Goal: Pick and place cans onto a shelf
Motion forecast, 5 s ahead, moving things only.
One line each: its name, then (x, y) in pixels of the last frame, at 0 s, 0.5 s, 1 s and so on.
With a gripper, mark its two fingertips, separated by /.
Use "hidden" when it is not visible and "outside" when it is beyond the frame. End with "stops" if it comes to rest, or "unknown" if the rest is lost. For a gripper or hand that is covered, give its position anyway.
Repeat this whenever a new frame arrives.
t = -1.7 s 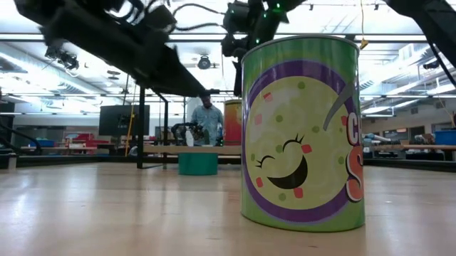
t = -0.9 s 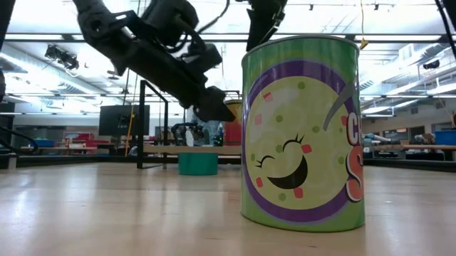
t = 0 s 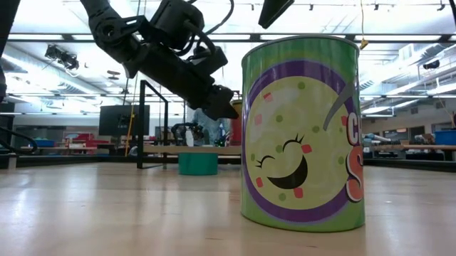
robot's left gripper: (229, 110)/(237, 115) (220, 101)/(227, 106) (211, 90)/(214, 90) (214, 86)/(219, 83) (209, 93)/(212, 89) (214, 87)/(214, 84) (217, 88)/(219, 86) (232, 102)/(235, 100) (237, 114)/(239, 113) (232, 103)/(233, 102) (211, 82)/(209, 79)
robot's right gripper: (260, 26)/(263, 29) (261, 25)/(264, 27) (273, 60)/(274, 59) (282, 60)/(284, 65) (278, 72)/(281, 76) (278, 36)/(263, 55) (264, 47)/(256, 61) (264, 50)/(261, 60) (268, 56)/(265, 62) (268, 57)/(266, 62) (264, 38)/(253, 59)

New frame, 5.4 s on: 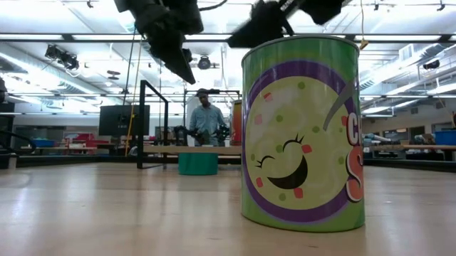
green chicken soup can: (302, 133) (302, 133) (302, 133) (294, 133) (263, 118) (224, 80) (198, 63) (196, 83) (204, 115) (206, 126) (203, 126)
robot's left gripper: (193, 83)/(189, 78) (179, 68)/(175, 61) (179, 65)/(175, 57) (179, 65)/(175, 56) (178, 63)/(174, 54) (171, 24)/(164, 13) (140, 59)/(127, 52) (125, 70)/(111, 63) (117, 74)/(105, 66) (120, 68)/(108, 60) (119, 69)/(108, 61)
robot's right gripper: outside/(231, 45) outside/(221, 30) (351, 41)/(243, 75) (331, 68)/(243, 95) (301, 124)/(236, 131) (216, 62)/(206, 73) (193, 57)/(197, 65) (195, 91)/(202, 93) (198, 117)/(205, 117) (203, 121)/(212, 119) (194, 96)/(204, 96)

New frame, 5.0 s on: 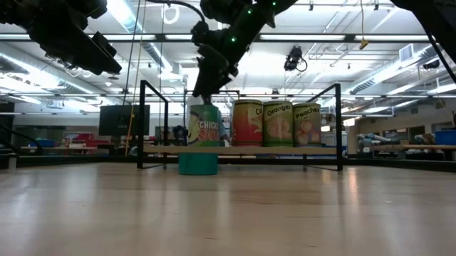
green chicken soup can: (203, 126) (203, 126) (208, 126) (213, 127) (214, 127) hidden hidden hidden (214, 127) stops
short teal can: (198, 164) (198, 164) (198, 164) (198, 164) (198, 164) (198, 164) (198, 164) (193, 151) (173, 98) (166, 87) (168, 123)
robot's left gripper: (119, 69)/(108, 61) (122, 67)/(110, 59) (122, 67)/(110, 59) (122, 68)/(110, 60) (122, 68)/(110, 60) (121, 69)/(110, 61) (121, 69)/(109, 61) (120, 65)/(108, 56) (103, 28)/(84, 14) (108, 26)/(92, 13) (100, 38)/(83, 25)
robot's right gripper: (194, 96)/(204, 96) (181, 104)/(192, 104) (189, 110)/(200, 109) (186, 84)/(194, 88) (186, 126)/(183, 123) (187, 141)/(185, 137) (199, 161)/(194, 152) (202, 160)/(197, 152) (173, 106)/(179, 104) (162, 82)/(170, 83) (166, 124)/(173, 117)

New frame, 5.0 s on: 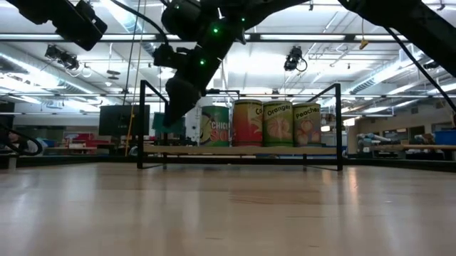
short teal can: (168, 123) (177, 133) (181, 137) stops
robot's left gripper: (100, 38)/(83, 25) (100, 38)/(83, 25) (100, 38)/(83, 25) (102, 28)/(86, 16) (108, 27)/(95, 15) (120, 36)/(112, 27) (125, 37)/(124, 36) (119, 54)/(119, 54) (118, 50)/(118, 50) stops
robot's right gripper: (166, 124)/(173, 117) (178, 132)/(184, 124) (179, 131)/(186, 120) (183, 99)/(188, 90) (214, 68)/(220, 70) (267, 68)/(268, 77) (312, 40)/(307, 57) (333, 49)/(328, 66) (345, 49)/(338, 67) (353, 44)/(343, 64) (348, 46)/(343, 70)

